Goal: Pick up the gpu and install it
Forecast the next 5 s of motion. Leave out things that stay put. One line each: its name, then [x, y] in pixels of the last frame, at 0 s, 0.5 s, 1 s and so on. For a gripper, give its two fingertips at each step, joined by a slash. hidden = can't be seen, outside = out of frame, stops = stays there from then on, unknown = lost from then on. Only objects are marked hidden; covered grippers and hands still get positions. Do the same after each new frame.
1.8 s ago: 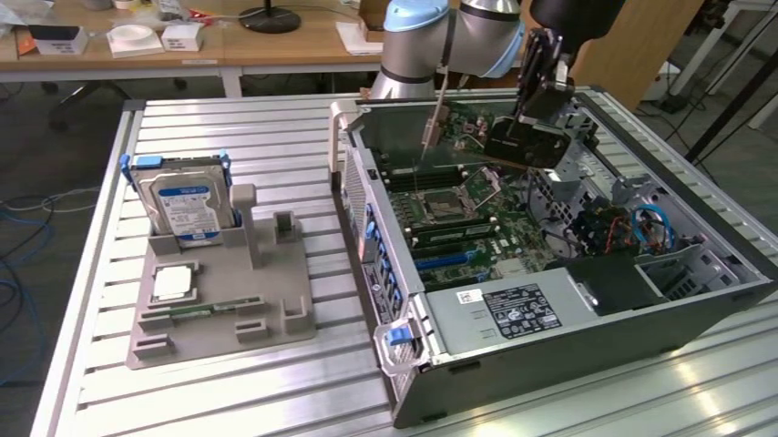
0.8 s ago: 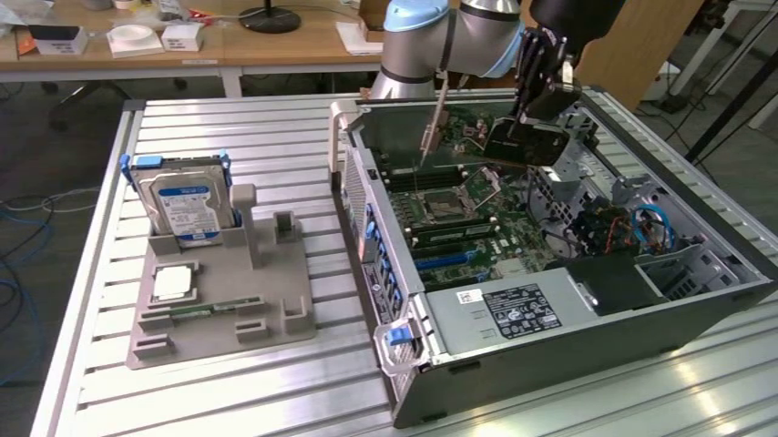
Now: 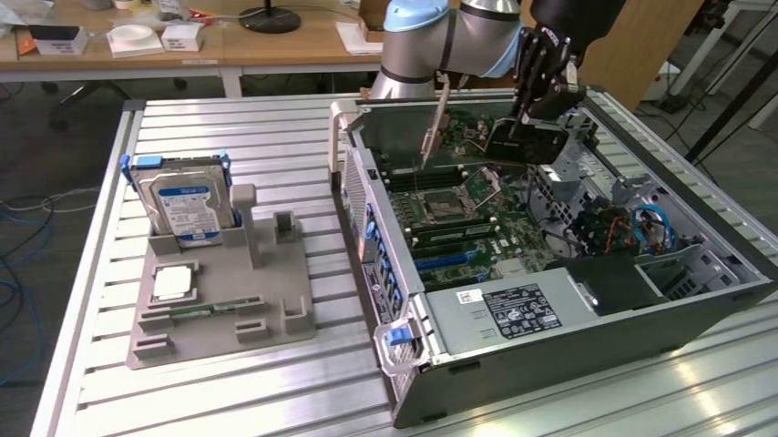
green graphics card with black cooler: [495, 137] [495, 138] [494, 140] [494, 141] [494, 141] [494, 142] [493, 144] [492, 147] [491, 150] [490, 155] [487, 160]
gripper: [514, 128]/[517, 137] [513, 128]/[517, 137] [513, 129]/[518, 137] [513, 129]/[518, 137] [513, 129]/[518, 137] [512, 130]/[518, 138] [511, 130]/[518, 139] [511, 130]/[518, 139] [510, 136]/[517, 144] [506, 142]/[513, 151] [503, 148]/[510, 157]

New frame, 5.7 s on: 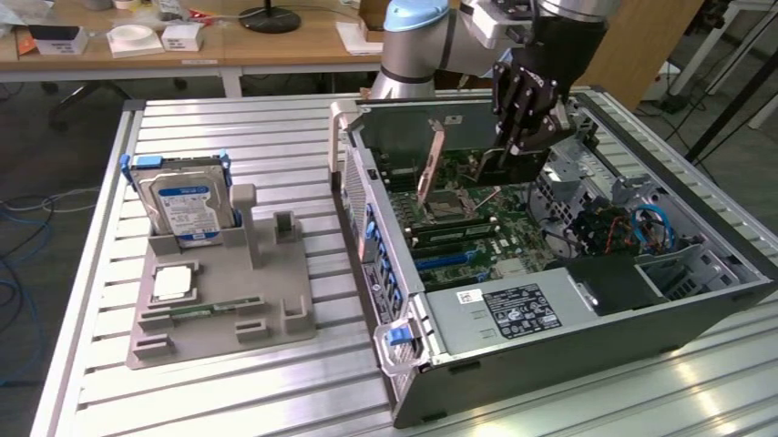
green graphics card with black cooler: [484, 168] [483, 169] [481, 171] [481, 171] [482, 172] [483, 176] [483, 181] [481, 185] stops
gripper: [499, 157]/[505, 165] [497, 160]/[503, 169] [497, 160]/[503, 169] [497, 160]/[503, 169] [498, 161]/[504, 170] [500, 165]/[506, 174] [501, 170]/[507, 179] [500, 174]/[505, 183] stops

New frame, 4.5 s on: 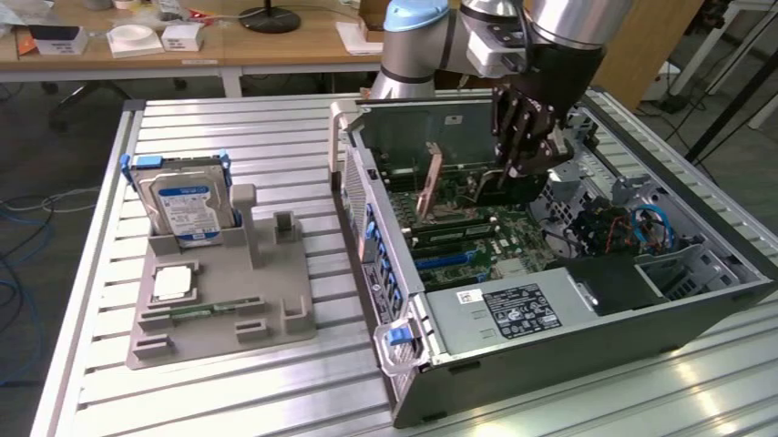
green graphics card with black cooler: [481, 187] [480, 188] [479, 189] [478, 191] [477, 195] [475, 200] [471, 206] [469, 212] [466, 217] [464, 221] [463, 224]
gripper: [499, 177]/[505, 186] [497, 179]/[503, 188] [496, 179]/[502, 188] [496, 180]/[501, 189] [496, 183]/[501, 193] [494, 189]/[500, 198] [491, 194]/[497, 203] [487, 199]/[492, 209] [483, 204]/[489, 214] [481, 208]/[486, 218] [478, 211]/[484, 221]

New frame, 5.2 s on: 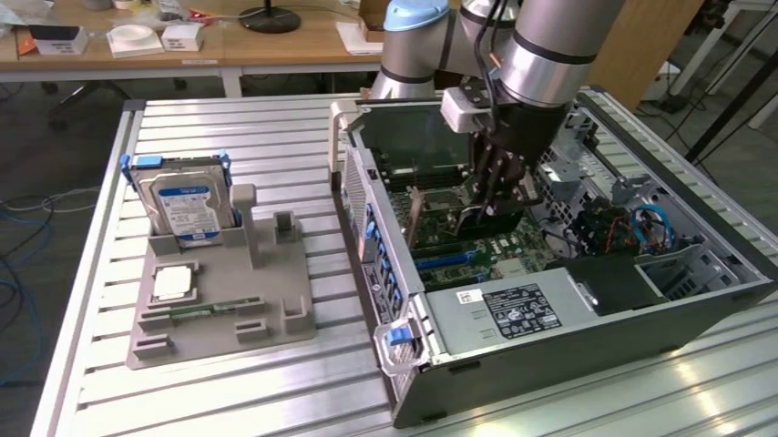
green graphics card with black cooler: [462, 225] [461, 225] [460, 225] [457, 225] [454, 226] [451, 228] [450, 229] [448, 231] stops
gripper: [478, 212]/[483, 222] [477, 213]/[483, 222] [476, 213]/[482, 222] [473, 213]/[478, 222] [469, 214]/[474, 223] [466, 218]/[471, 227] [465, 218]/[470, 227] [463, 220]/[468, 229] stops

